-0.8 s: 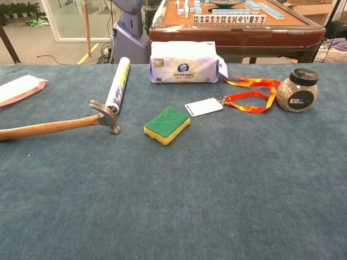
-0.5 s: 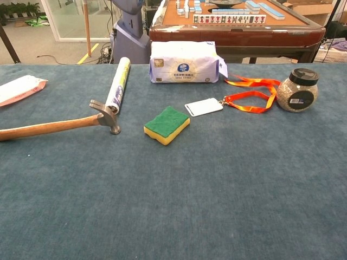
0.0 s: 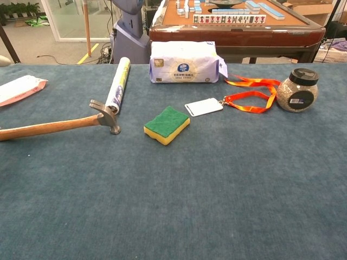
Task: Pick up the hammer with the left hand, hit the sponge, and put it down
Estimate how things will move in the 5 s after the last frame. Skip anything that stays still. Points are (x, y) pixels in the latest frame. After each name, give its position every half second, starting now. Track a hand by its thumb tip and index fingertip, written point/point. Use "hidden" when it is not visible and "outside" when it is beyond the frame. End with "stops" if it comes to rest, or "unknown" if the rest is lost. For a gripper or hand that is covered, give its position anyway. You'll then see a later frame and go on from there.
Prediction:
claw hammer with wooden handle: (59, 125) (59, 125) (59, 125) (59, 125) (59, 125) (59, 125) (59, 125) (59, 125) (59, 124) (59, 117) (62, 109)
left robot hand: (1, 128)/(10, 62) (50, 133)/(66, 92) (62, 133)/(73, 108) (63, 133)/(71, 112) (69, 132)/(74, 115) (73, 132)/(78, 119) (76, 131)/(81, 118) (78, 129)/(82, 118) (80, 126)/(82, 117) (82, 120)/(84, 111) (86, 112)/(88, 105)

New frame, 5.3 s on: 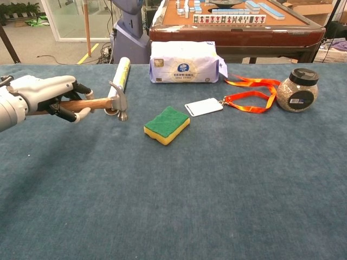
claw hammer with wooden handle: (65, 106) (75, 95) (92, 90) (99, 97) (99, 104) (98, 98) (94, 101) (90, 101) (80, 107) (66, 125) (62, 142)
left robot hand: (90, 109)/(92, 101) (100, 99)/(103, 89) (119, 94)/(123, 83) (129, 102)/(134, 93) (131, 110)/(134, 102) (129, 101)/(132, 92) (125, 105)/(129, 96) (121, 105)/(124, 96) (108, 109)/(112, 98) (92, 125)/(96, 111) (75, 123)/(84, 88)

